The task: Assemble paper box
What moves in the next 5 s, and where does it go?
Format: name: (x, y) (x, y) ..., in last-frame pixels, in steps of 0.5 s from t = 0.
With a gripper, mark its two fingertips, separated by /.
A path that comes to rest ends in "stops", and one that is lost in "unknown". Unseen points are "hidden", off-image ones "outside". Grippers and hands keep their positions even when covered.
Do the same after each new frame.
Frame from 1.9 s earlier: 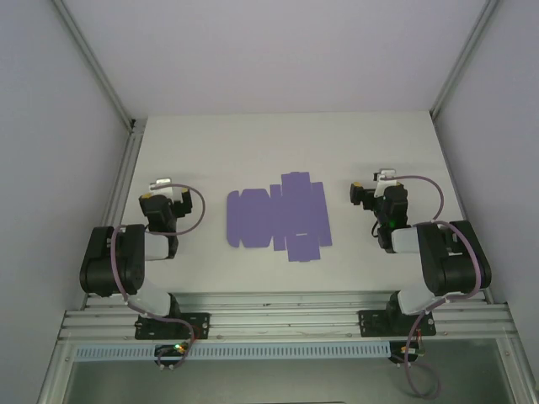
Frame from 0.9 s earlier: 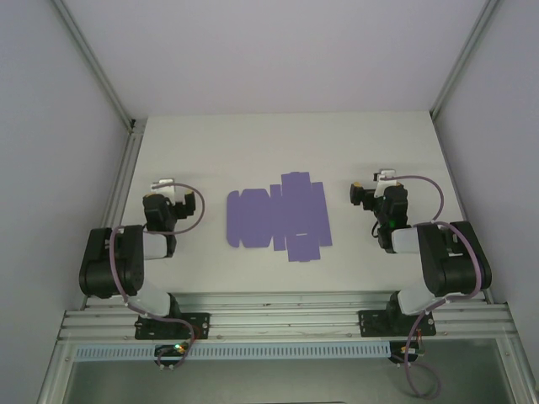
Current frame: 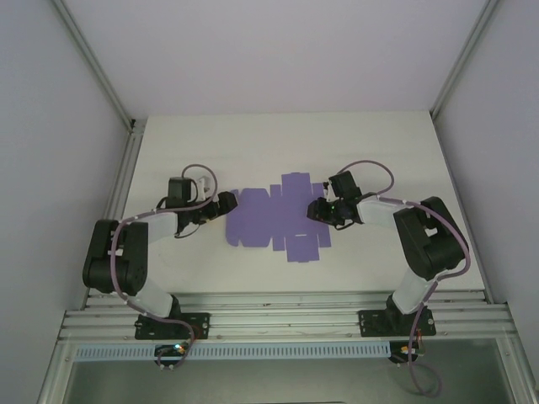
purple paper box blank: (280, 217) (278, 202) (276, 187) (277, 179) (277, 174) (272, 173) (277, 201) (285, 230) stops
robot's left gripper: (217, 209)/(237, 200) (239, 211)/(246, 208) (240, 189)/(240, 189) (236, 186)/(236, 187) (235, 184)/(235, 184) (232, 184)/(236, 186) (174, 202)/(203, 194) (185, 206)/(213, 198) (222, 183)/(243, 175) (257, 192)/(275, 187) (262, 194)/(277, 187)
robot's right gripper: (310, 212)/(318, 215) (307, 211)/(314, 213) (324, 189)/(339, 193) (330, 191)/(335, 190) (330, 188)/(333, 186) (328, 189)/(328, 189) (316, 203)/(316, 203) (306, 198)/(306, 198) (300, 199)/(300, 199) stops

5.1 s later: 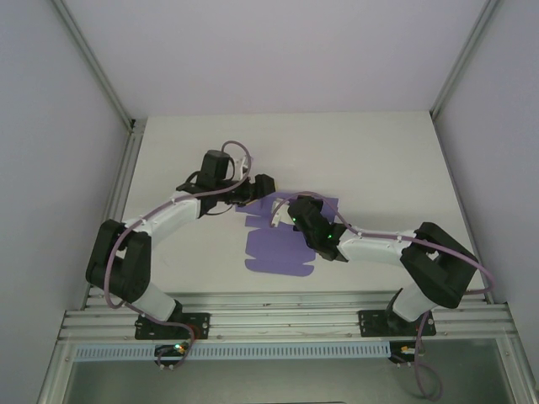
robot's left gripper: (262, 193)/(278, 186) (253, 195)/(268, 189) (269, 194)/(281, 188) (281, 184)/(285, 180) (223, 195)/(243, 187) (228, 219)/(239, 215) (236, 214)/(247, 212) (249, 209)/(252, 209) (253, 209)/(256, 210) (264, 213)/(271, 215) (270, 215)/(283, 219)

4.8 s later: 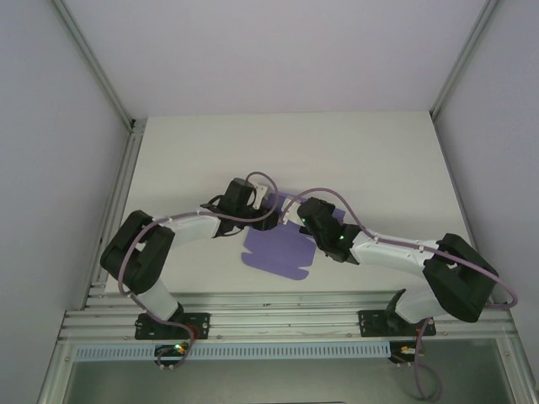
purple paper box blank: (288, 231) (285, 230) (283, 228) (283, 225) (286, 225) (289, 226) (288, 227) (282, 226) (269, 224) stops
robot's left gripper: (268, 213)/(278, 216) (265, 216)/(280, 222) (212, 208)/(236, 206) (235, 213)/(251, 212) (252, 213)/(263, 213) (253, 210)/(270, 214) (241, 212)/(262, 216) (194, 206)/(222, 200) (184, 193)/(210, 186) (204, 179)/(221, 175) (216, 199)/(225, 197)
robot's right gripper: (308, 202)/(308, 202) (308, 202)/(308, 202) (307, 201)/(307, 200) (308, 199)/(308, 199) (306, 199)/(307, 199) (308, 200)/(308, 200) (307, 201)/(307, 201) (297, 199)/(297, 199) (284, 200)/(284, 200) stops

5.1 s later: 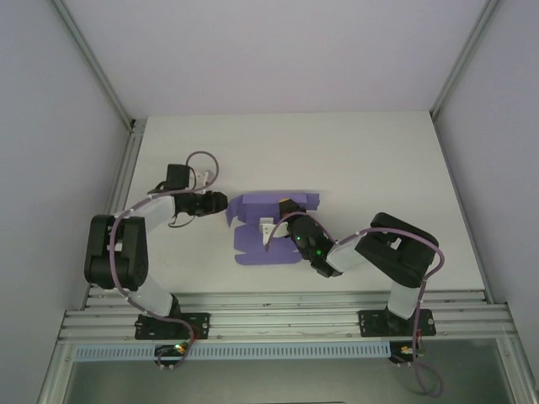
robot's left gripper: (220, 204)/(228, 202) (237, 209)/(244, 209) (242, 218)/(251, 220) (231, 210)/(245, 214) (191, 206)/(219, 203) (214, 210)/(236, 211) (232, 208)/(249, 213) (243, 199)/(255, 204) (252, 192)/(254, 193) (252, 188)/(257, 189) (247, 195)/(256, 197)

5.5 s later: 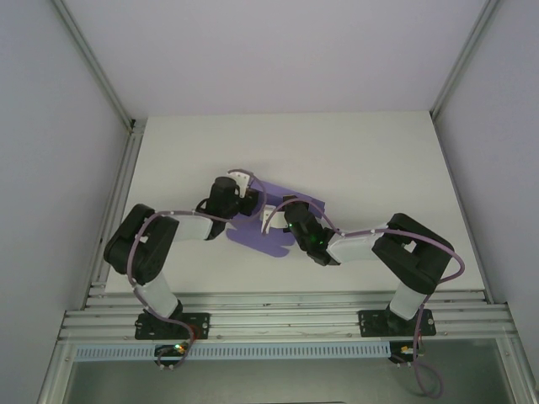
purple paper box blank: (274, 218) (278, 215) (275, 217) (275, 218) (274, 217) (272, 213) (271, 213) (269, 213) (267, 213) (268, 211) (268, 209)
robot's left gripper: (247, 187)/(255, 189) (257, 183)/(258, 184) (246, 186)/(256, 189) (240, 195)/(254, 198) (251, 186)/(260, 188) (255, 185)/(256, 186) (256, 189)/(256, 189) (257, 191)/(260, 191) (257, 194)/(263, 195) (260, 190)/(261, 190) (259, 186)/(261, 186)
robot's right gripper: (285, 197)/(286, 197) (288, 195)/(288, 195) (288, 196)/(288, 195) (288, 196)/(288, 196) (288, 196)/(288, 195) (300, 199)/(308, 183) (305, 201)/(321, 185) (302, 200)/(303, 200) (299, 203)/(300, 202) (299, 202)/(300, 201) (304, 198)/(304, 198)

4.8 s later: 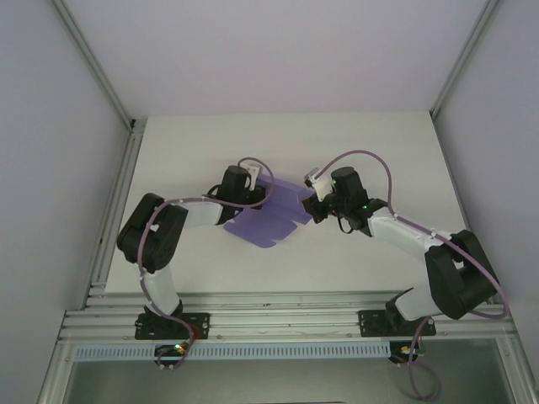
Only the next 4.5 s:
robot's left gripper: (261, 188)/(262, 188) (256, 185)/(262, 185) (237, 183)/(257, 186) (236, 184)/(254, 186) (254, 182)/(254, 182) (238, 182)/(239, 182) (237, 189)/(238, 189) stops
robot's right gripper: (303, 199)/(304, 199) (302, 198)/(303, 197) (302, 197)/(302, 196) (299, 199)/(300, 198) (298, 200)/(299, 199) (307, 190)/(334, 176) (297, 186)/(323, 173) (286, 186)/(314, 176) (288, 179)/(319, 180) (323, 201)/(355, 203)

